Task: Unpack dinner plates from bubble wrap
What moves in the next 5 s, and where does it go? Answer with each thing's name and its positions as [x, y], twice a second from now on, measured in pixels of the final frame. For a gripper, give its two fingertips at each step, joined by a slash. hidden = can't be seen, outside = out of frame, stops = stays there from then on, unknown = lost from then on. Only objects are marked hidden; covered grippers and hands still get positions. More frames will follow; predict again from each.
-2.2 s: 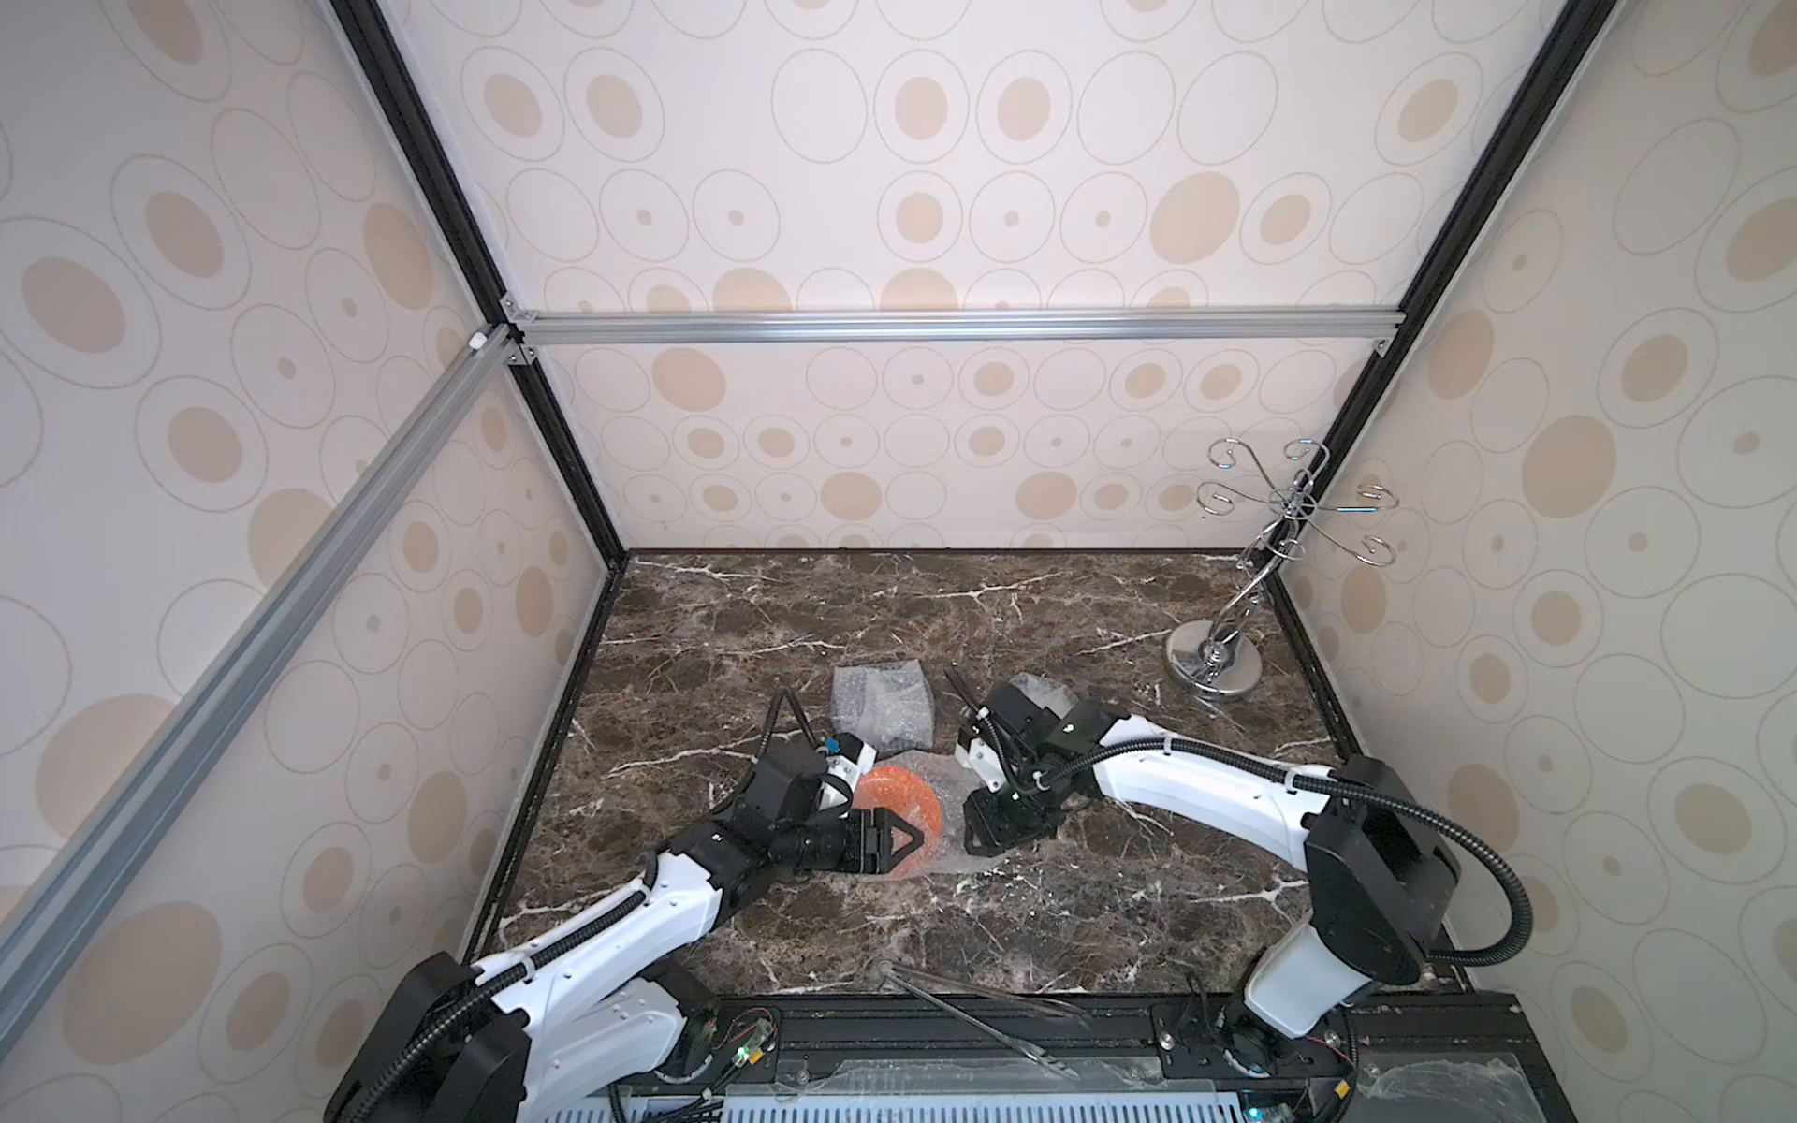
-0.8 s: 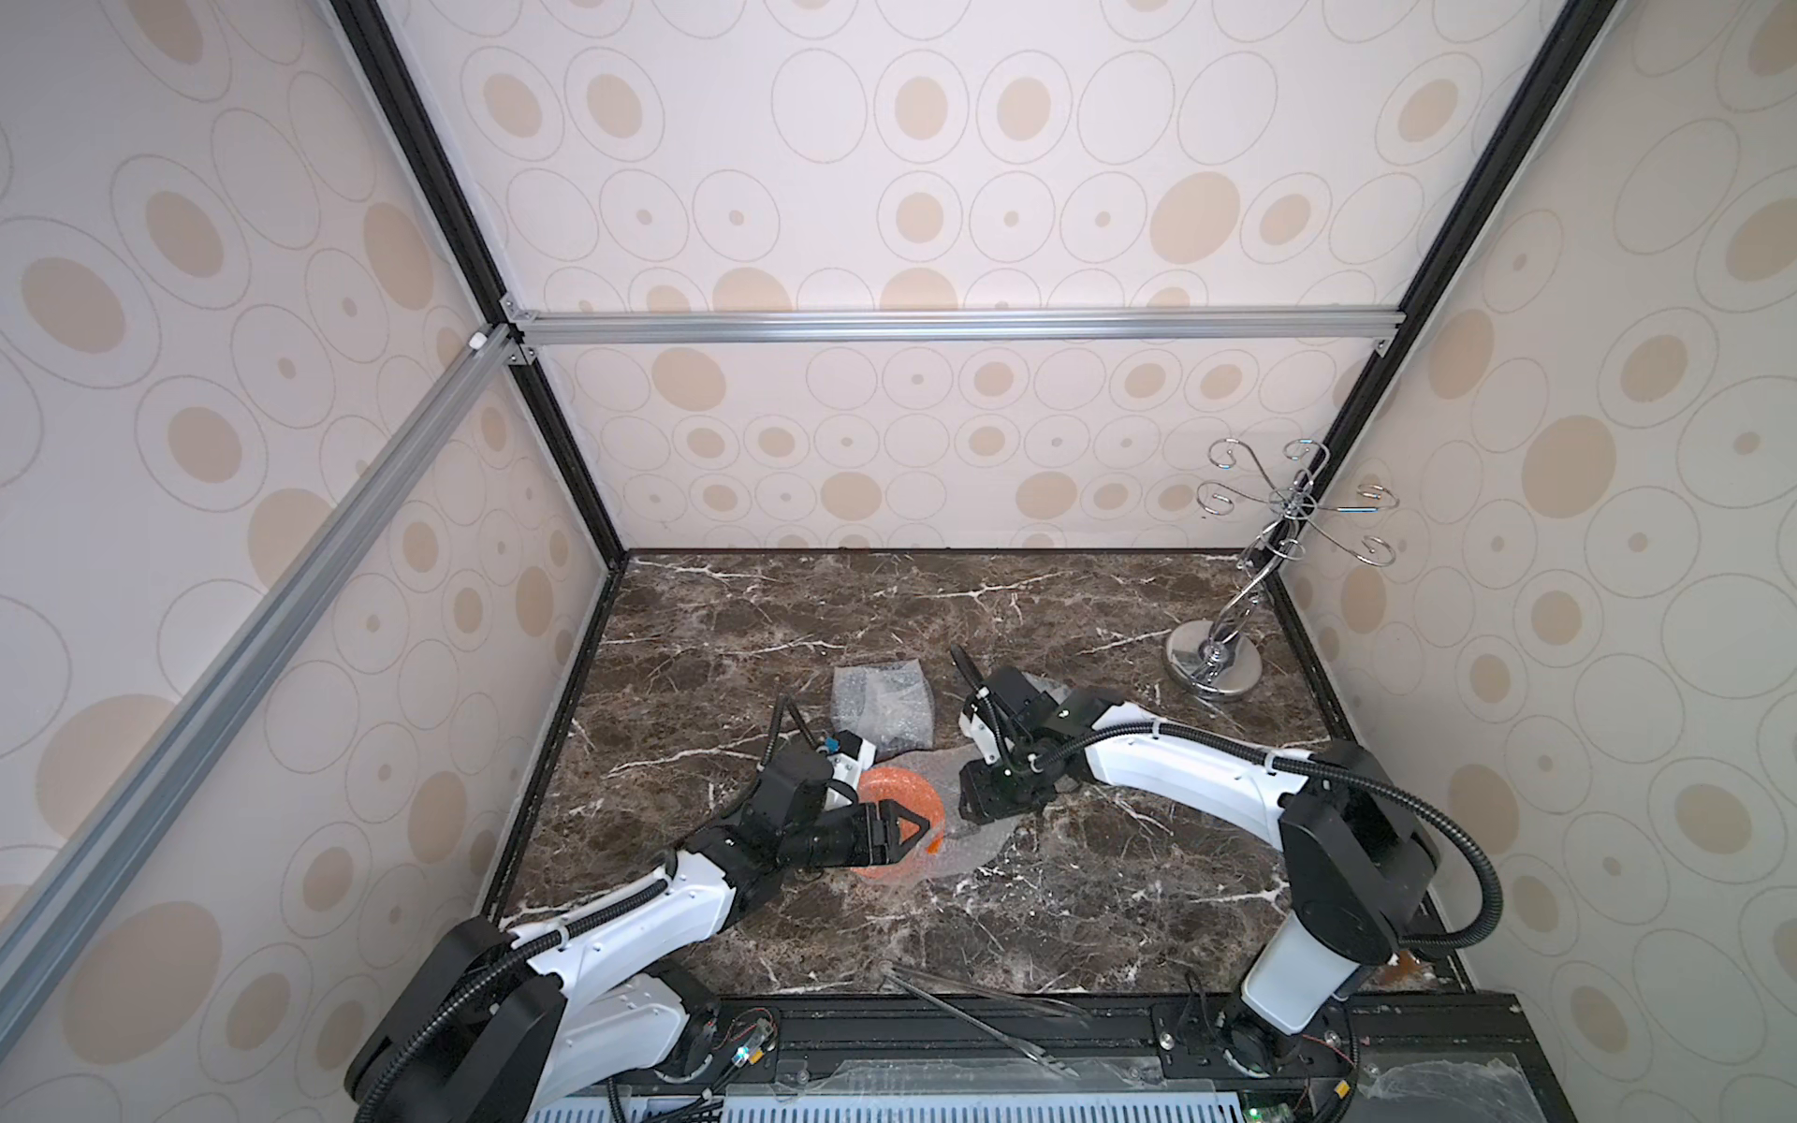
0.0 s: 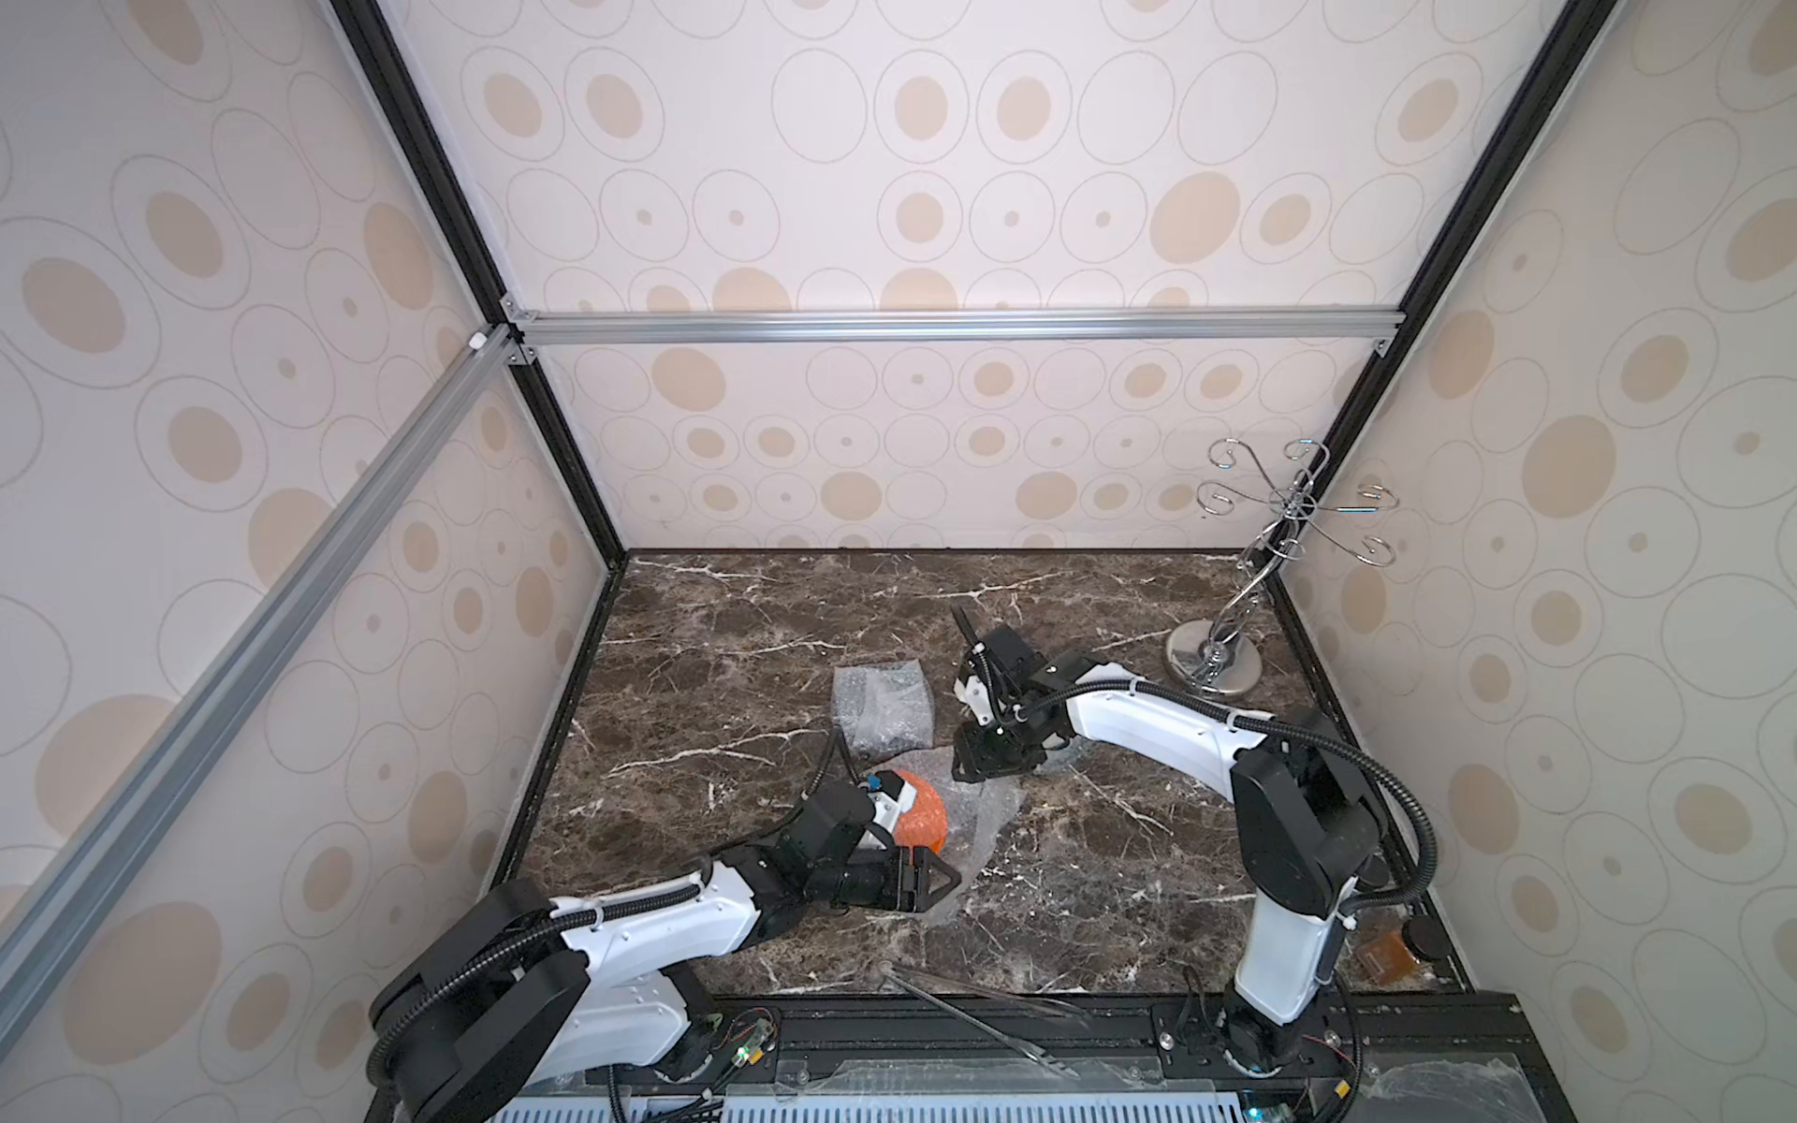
clear bubble wrap sheet: [924, 823] [924, 823] [920, 823] [918, 823] [924, 818] [929, 812] [943, 813] [956, 815] stops
robot's left gripper: [922, 881]/[959, 883] [934, 810]/[982, 819] [912, 731]/[963, 746] [921, 745]/[963, 763] [947, 758]/[955, 762] [948, 740]/[950, 741] [934, 739]/[936, 740] [929, 731]/[940, 735] [914, 687]/[960, 702] [863, 728]/[927, 744] [841, 779]/[907, 788]
robot's right gripper: [953, 773]/[981, 768] [970, 768]/[1000, 764] [1002, 796]/[1036, 796] [991, 797]/[1023, 799] [993, 790]/[998, 791] [1009, 798]/[1009, 798] [1045, 829]/[1045, 829] [1064, 846]/[1086, 847] [1064, 787]/[1094, 786] [977, 844]/[1005, 834] [961, 898]/[988, 887]

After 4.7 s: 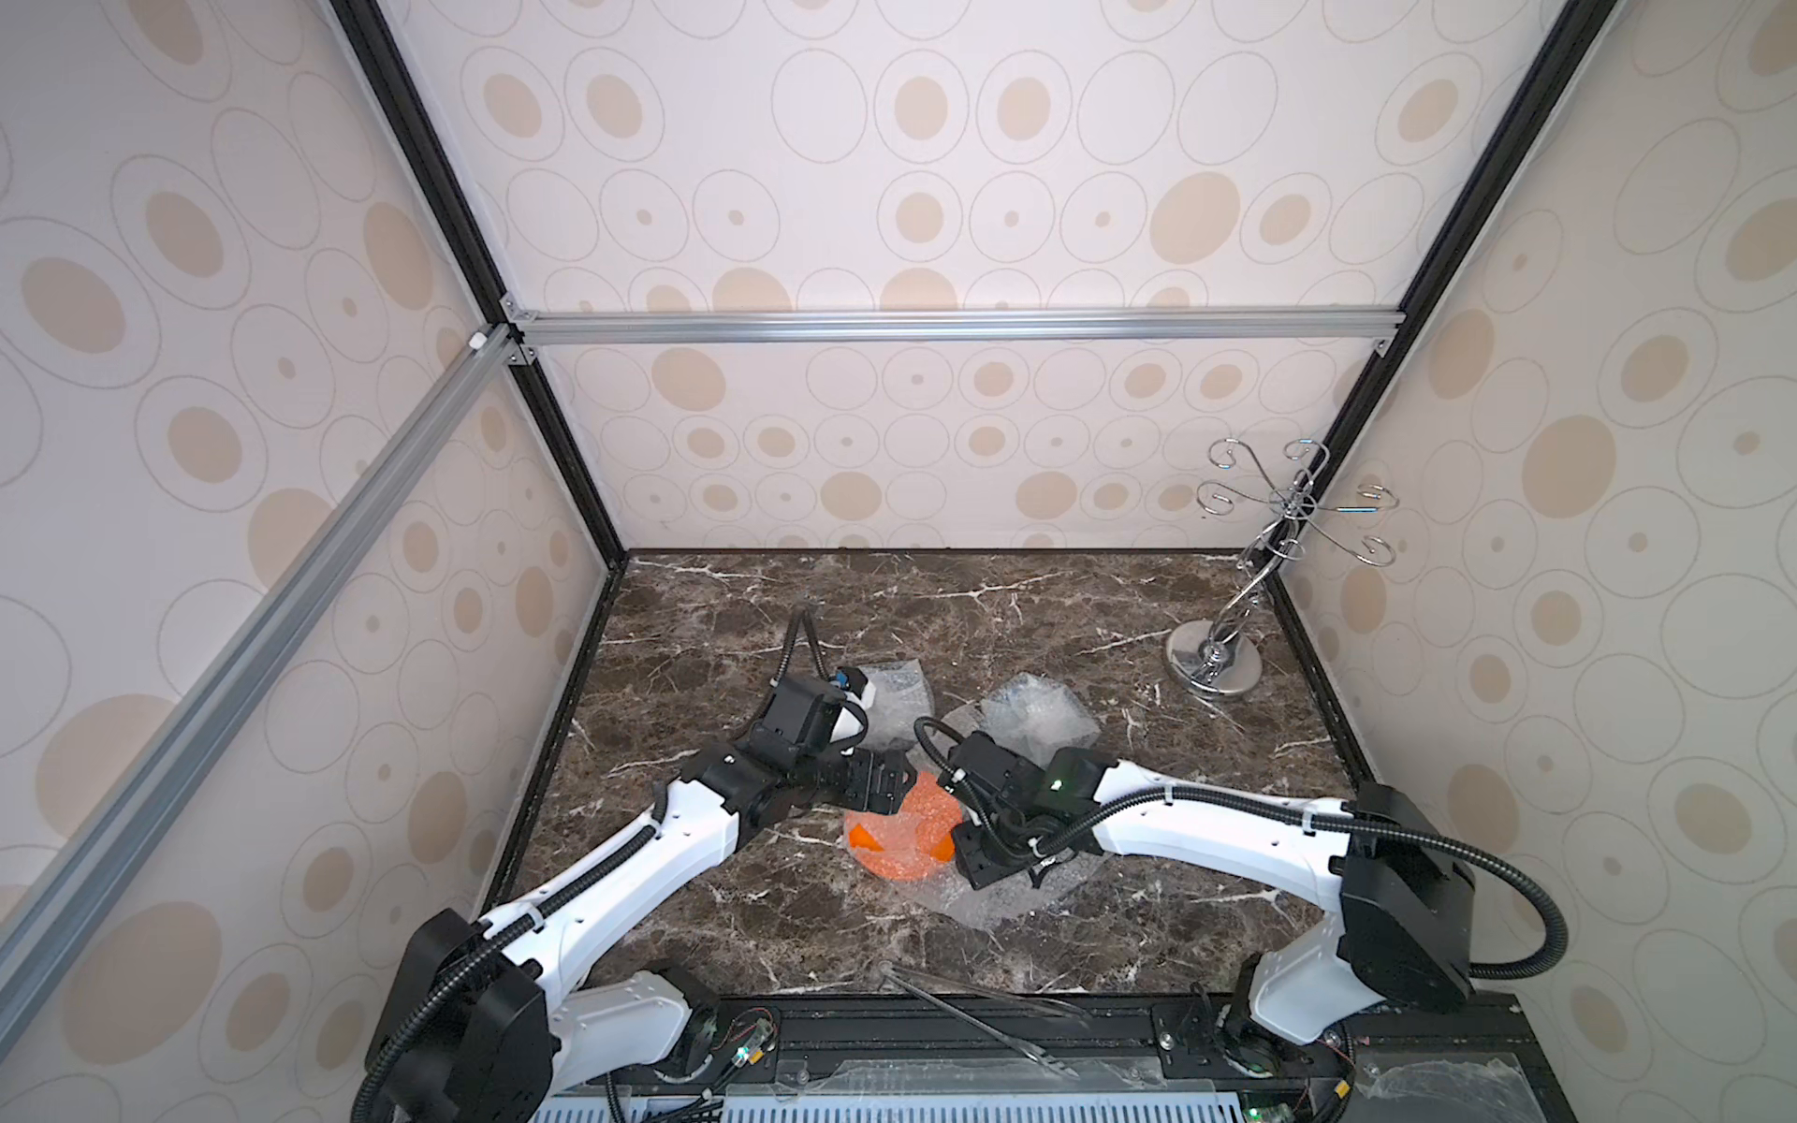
robot's left gripper: [848, 763]/[913, 776] [840, 777]/[906, 787] [828, 754]/[894, 775] [838, 759]/[902, 779] [836, 769]/[899, 789] [836, 770]/[900, 790] [839, 768]/[902, 789] [838, 762]/[901, 784] [823, 752]/[889, 773] [809, 764]/[877, 772] [856, 778]/[915, 779]
robot's right gripper: [956, 866]/[983, 856] [957, 899]/[984, 889] [982, 829]/[1016, 832] [965, 812]/[996, 818] [949, 801]/[979, 810] [936, 795]/[964, 805] [948, 796]/[954, 798] [937, 762]/[937, 762] [885, 697]/[885, 697] [865, 684]/[874, 684] [860, 646]/[886, 646]

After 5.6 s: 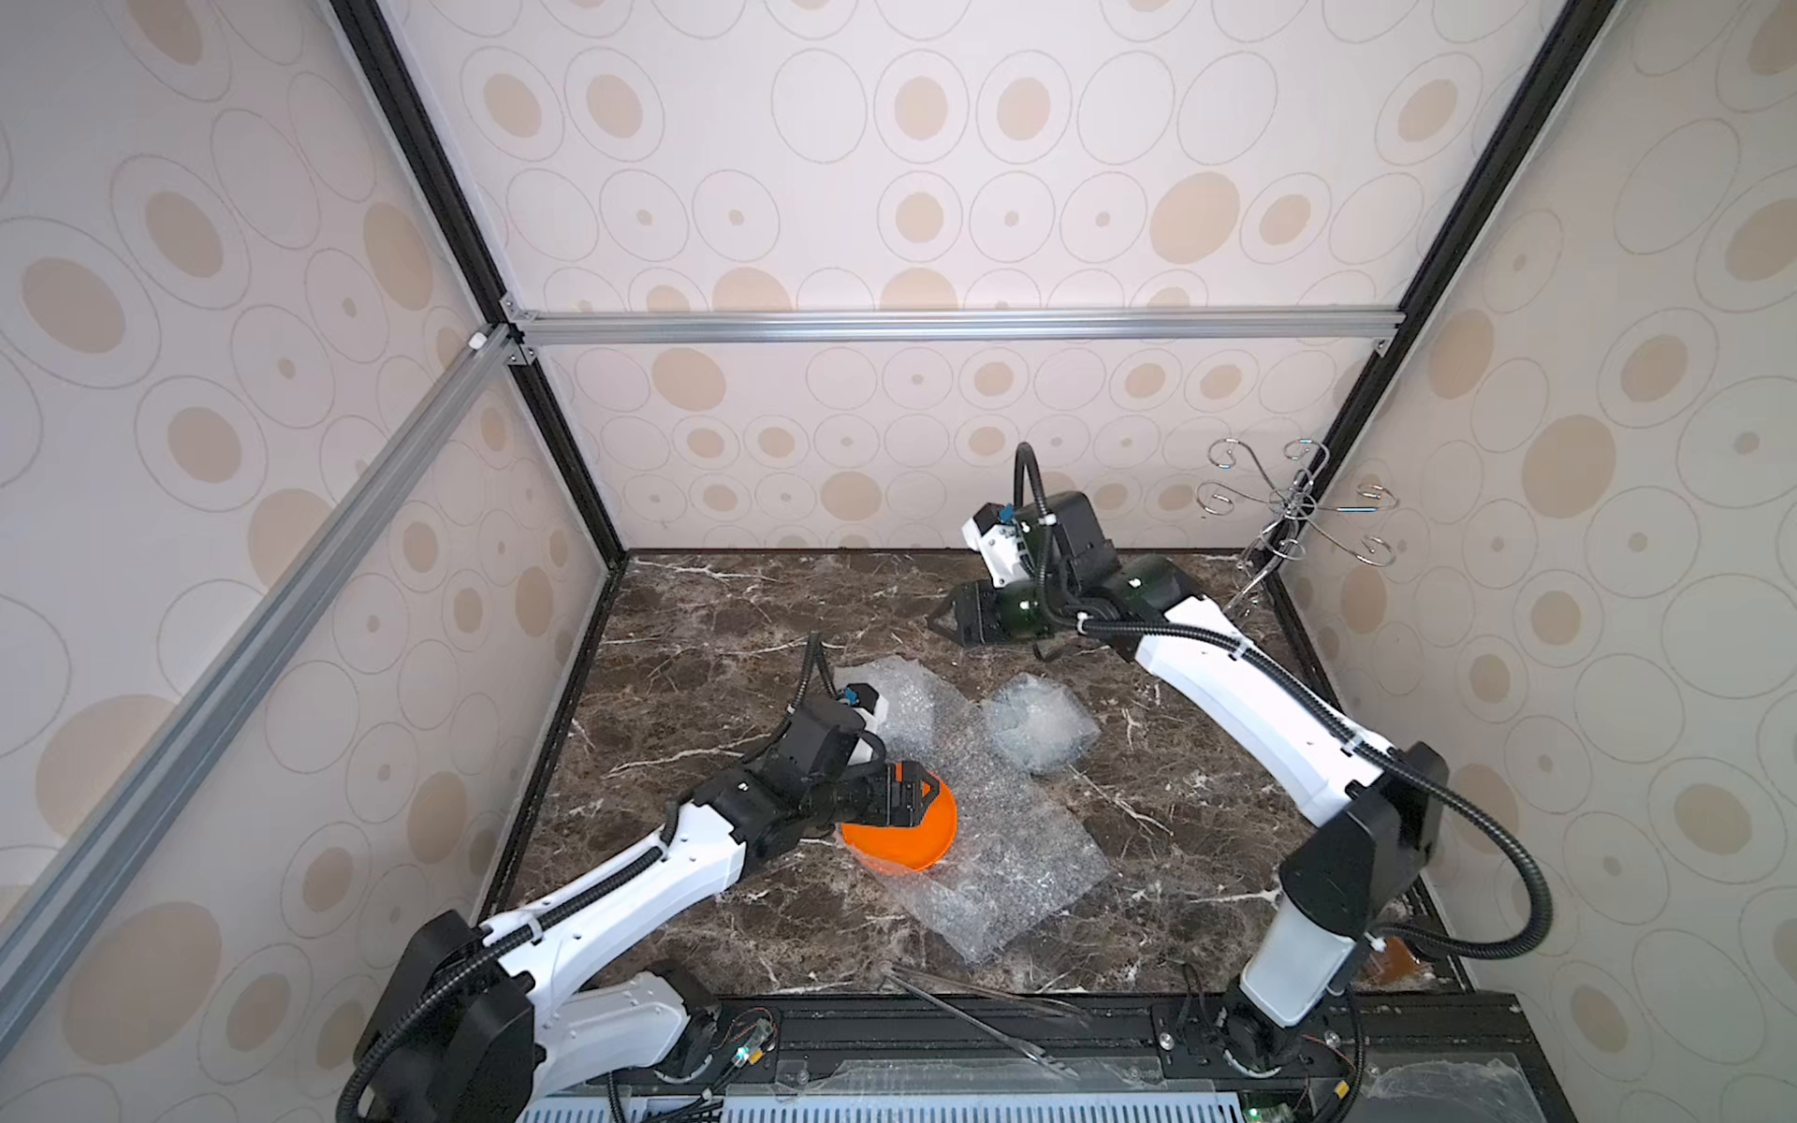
robot's left gripper: [876, 782]/[935, 786] [836, 757]/[893, 753] [820, 754]/[873, 743] [813, 740]/[866, 722] [833, 824]/[888, 806] [830, 845]/[889, 827] [802, 855]/[866, 839] [778, 833]/[840, 809] [796, 826]/[855, 803] stops
robot's right gripper: [927, 622]/[955, 620] [987, 773]/[1015, 772] [989, 834]/[1017, 833] [977, 849]/[1005, 847] [947, 836]/[974, 833] [949, 835]/[975, 833] [908, 894]/[934, 886] [880, 934]/[905, 923] [903, 909]/[930, 897] [940, 809]/[976, 814] [941, 809]/[964, 812]

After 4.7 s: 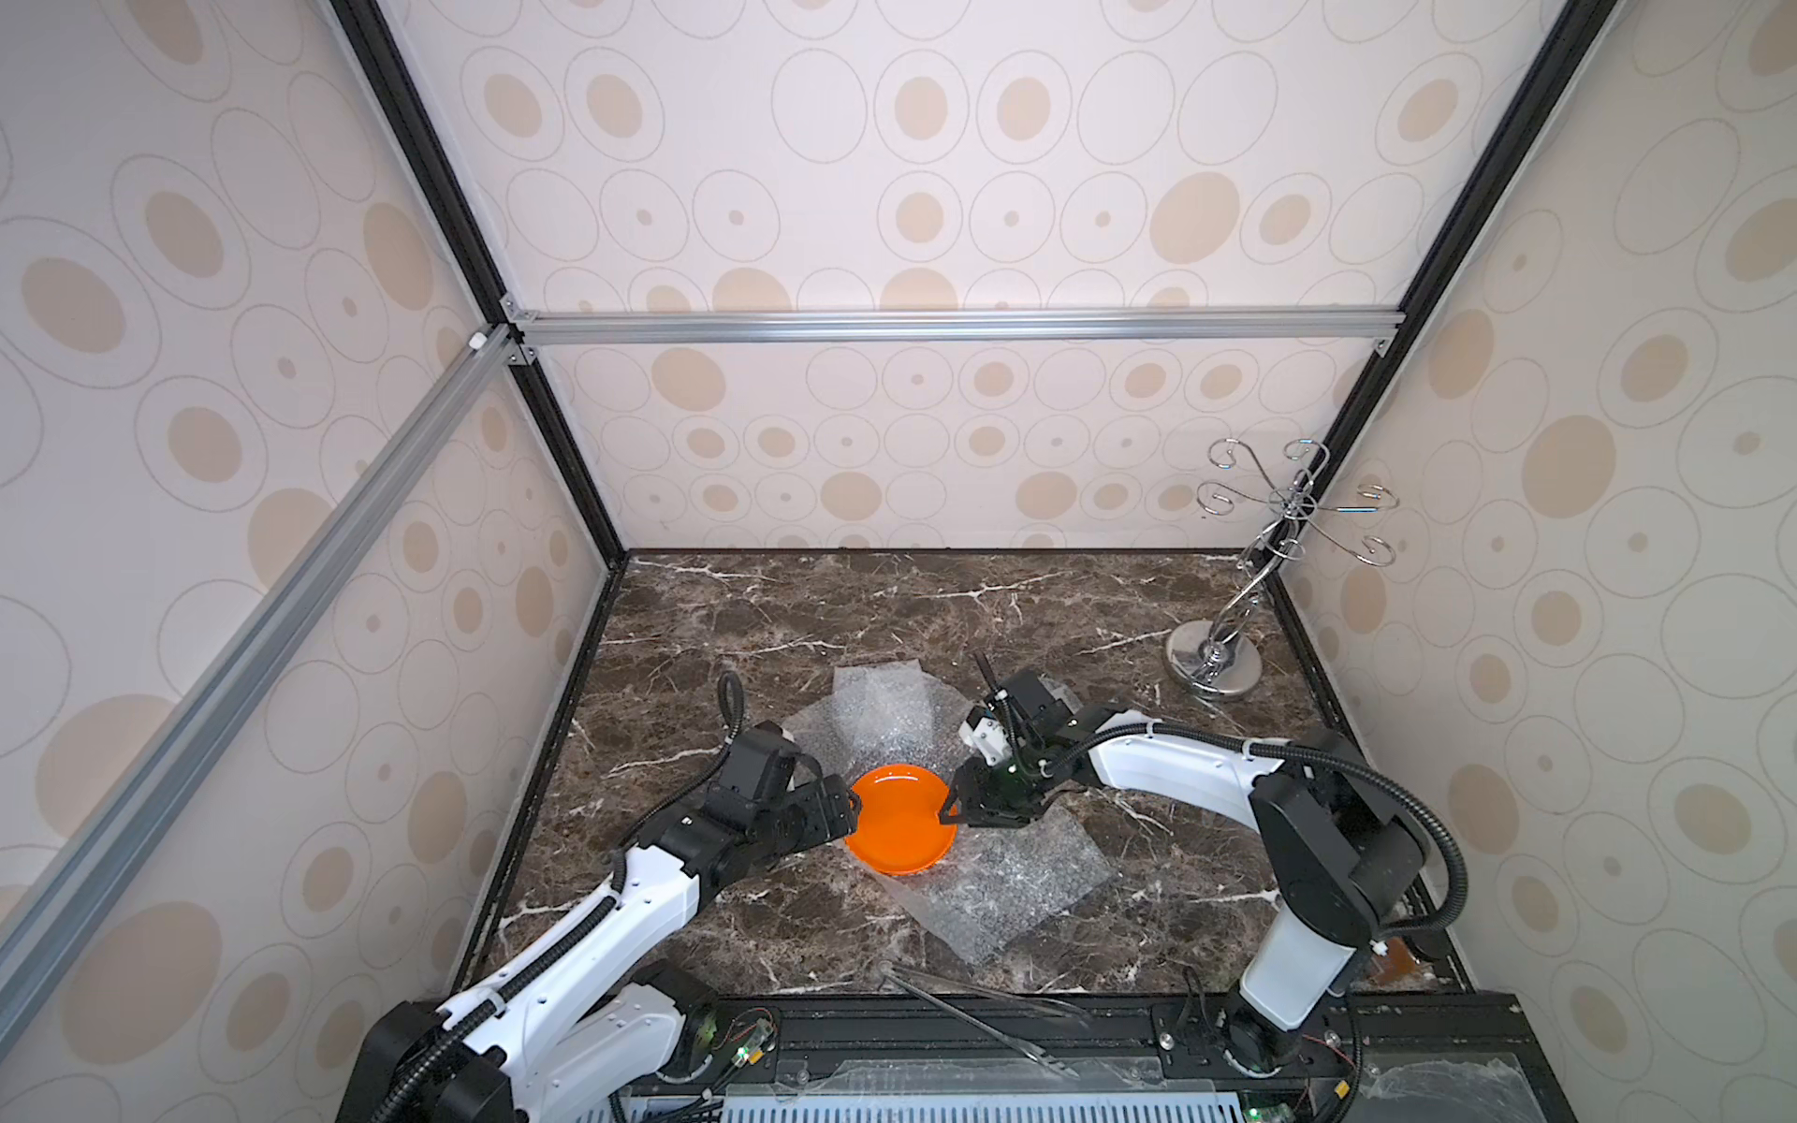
orange plate: [898, 817] [898, 817] [898, 817] [898, 817] [896, 806] [983, 758] [1062, 748] [1118, 741] [1148, 719] stops
robot's right gripper: [941, 816]/[966, 820] [941, 810]/[964, 813] [936, 805]/[954, 808] [938, 809]/[944, 810] [944, 799]/[946, 800] [1031, 765]/[1032, 766] [1130, 768]/[1131, 769] [1160, 767]/[1161, 769] [1191, 744]/[1191, 745] [1203, 739]/[1205, 743] [1201, 733]/[1222, 755]

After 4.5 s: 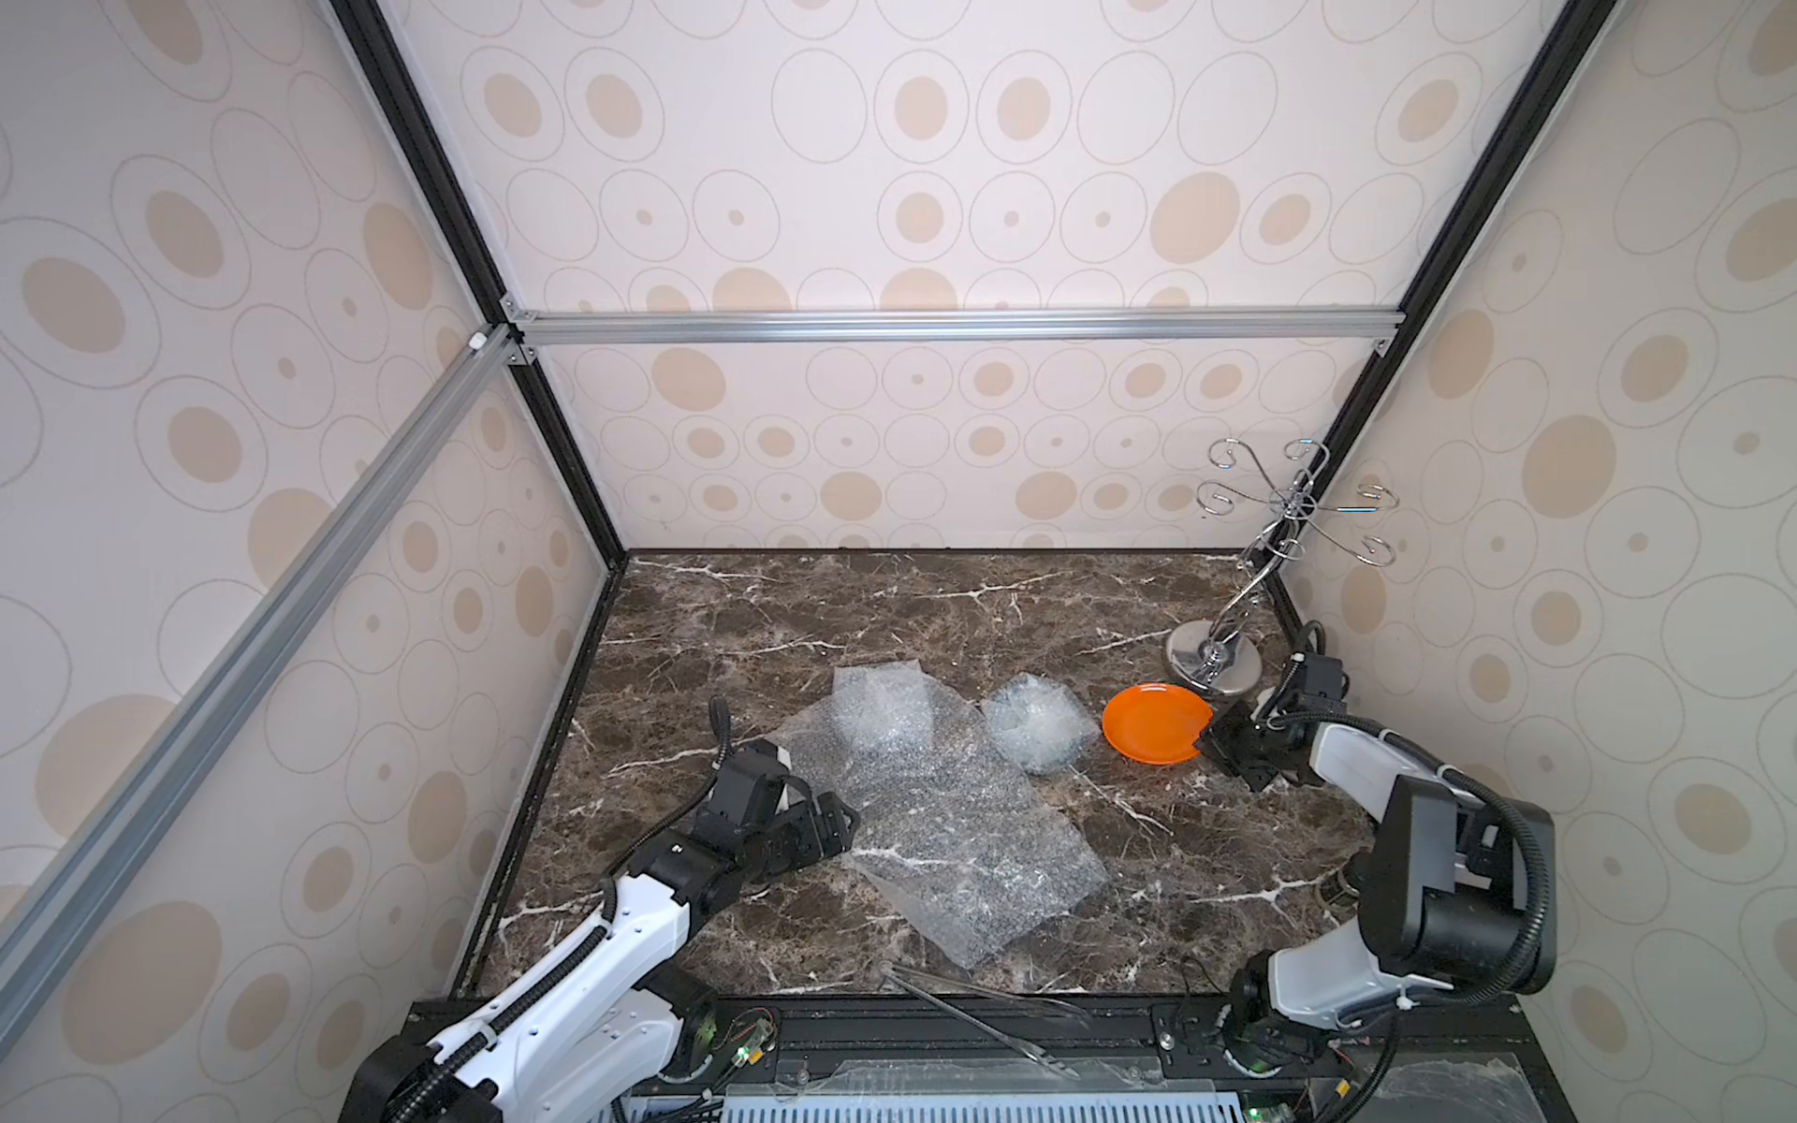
clear bubble wrap sheet: [943, 814] [942, 814] [941, 814] [937, 812] [897, 780] [825, 749] [760, 736] [724, 733] stops
robot's left gripper: [800, 842]/[855, 820] [795, 848]/[849, 821] [816, 857]/[857, 831] [841, 844]/[845, 841] [813, 748]/[815, 747] [732, 698]/[734, 698] [662, 696]/[664, 696] [645, 692]/[647, 692] [597, 660]/[672, 644] [696, 726]/[770, 706] [798, 789]/[861, 767]
robot's right gripper: [1203, 739]/[1205, 743] [1201, 733]/[1222, 755] [1141, 745]/[1175, 757] [1121, 788]/[1158, 795] [1117, 798]/[1154, 805] [1117, 805]/[1154, 810] [1116, 804]/[1153, 810] [1120, 809]/[1157, 815] [1115, 813]/[1153, 820] [1058, 794]/[1111, 807] [1046, 761]/[1081, 779]

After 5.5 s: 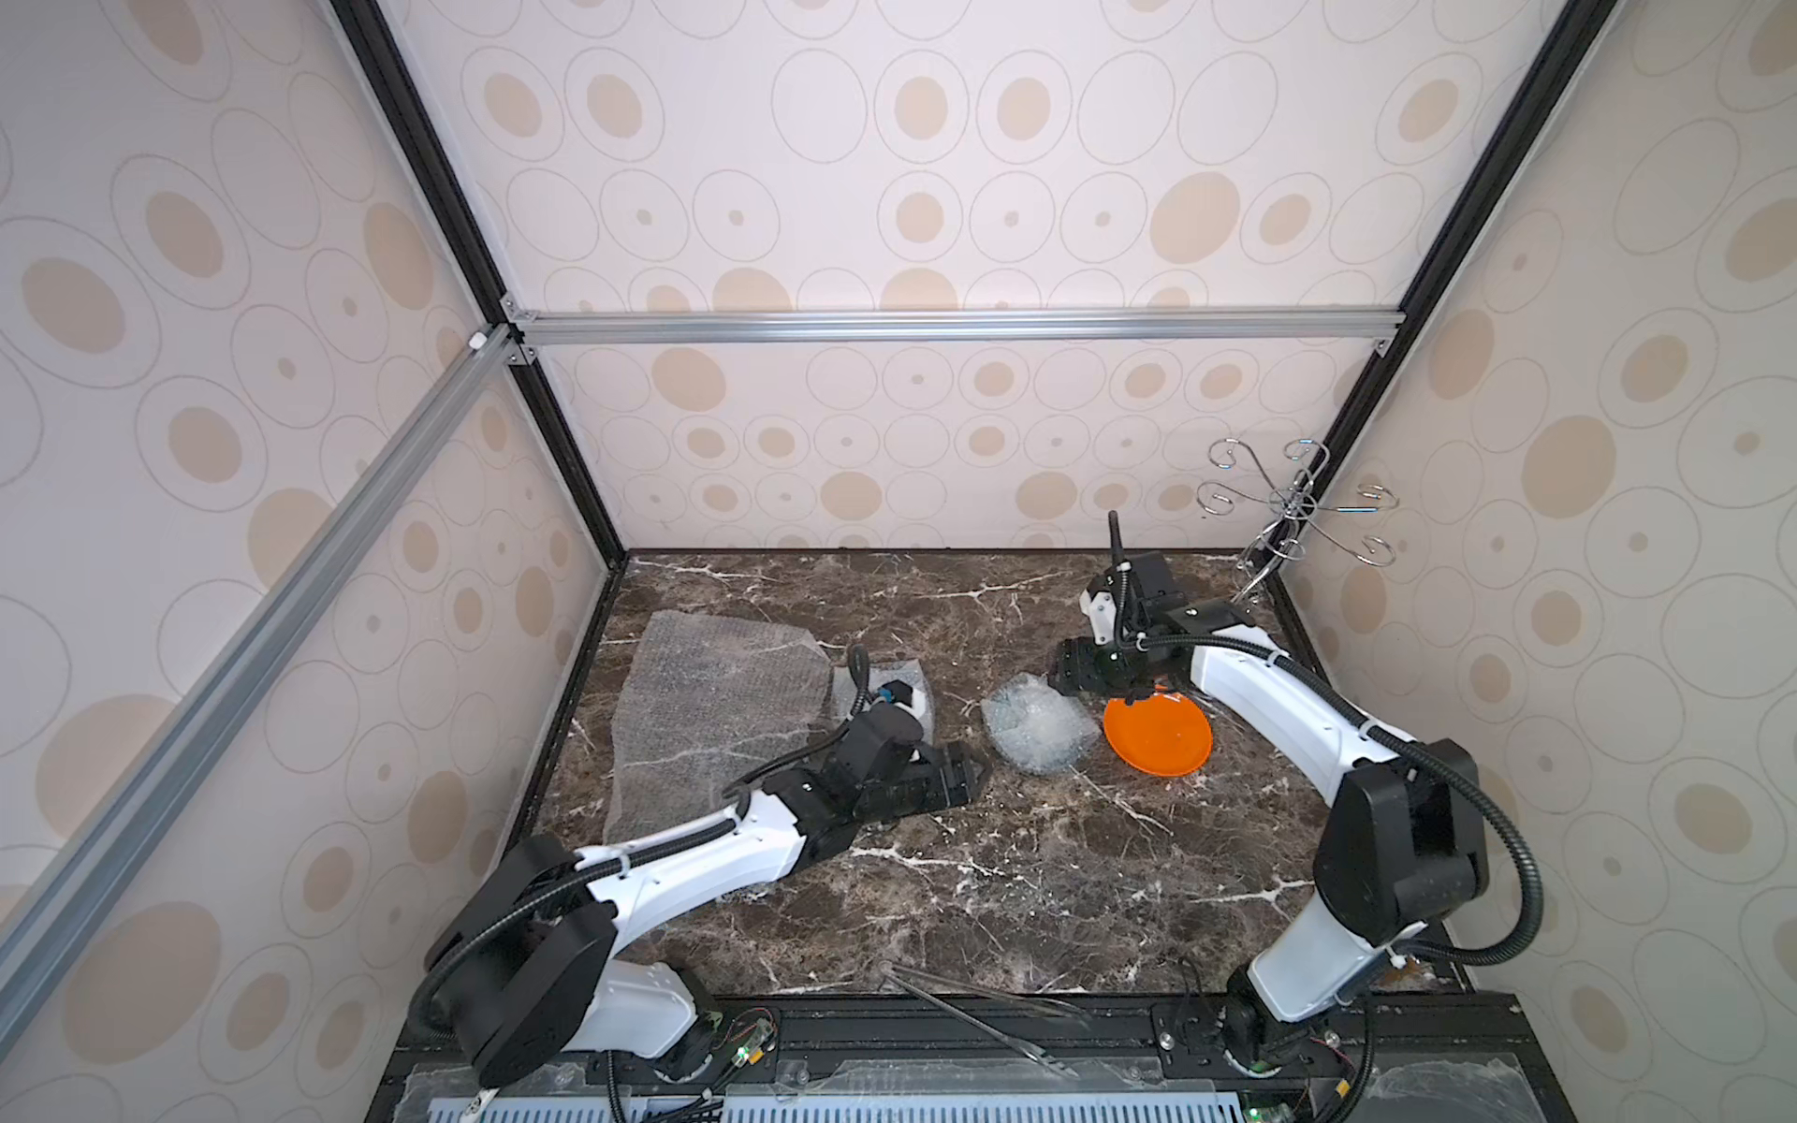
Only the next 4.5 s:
robot's left gripper: [935, 779]/[987, 766] [987, 765]/[1024, 753] [991, 768]/[1026, 756] [996, 761]/[1026, 750] [990, 756]/[1015, 746] [992, 748]/[1015, 738] [996, 747]/[1006, 743] [1000, 741]/[1003, 740] [992, 747]/[995, 745] [989, 752]/[991, 750]
robot's right gripper: [1051, 677]/[1096, 679] [1062, 702]/[1108, 695] [1056, 710]/[1102, 702] [1048, 722]/[1092, 712] [1036, 731]/[1077, 720] [1030, 729]/[1071, 717] [1026, 732]/[1067, 718] [1019, 740]/[1061, 724] [1032, 742]/[1049, 735] [1029, 737]/[1029, 737]

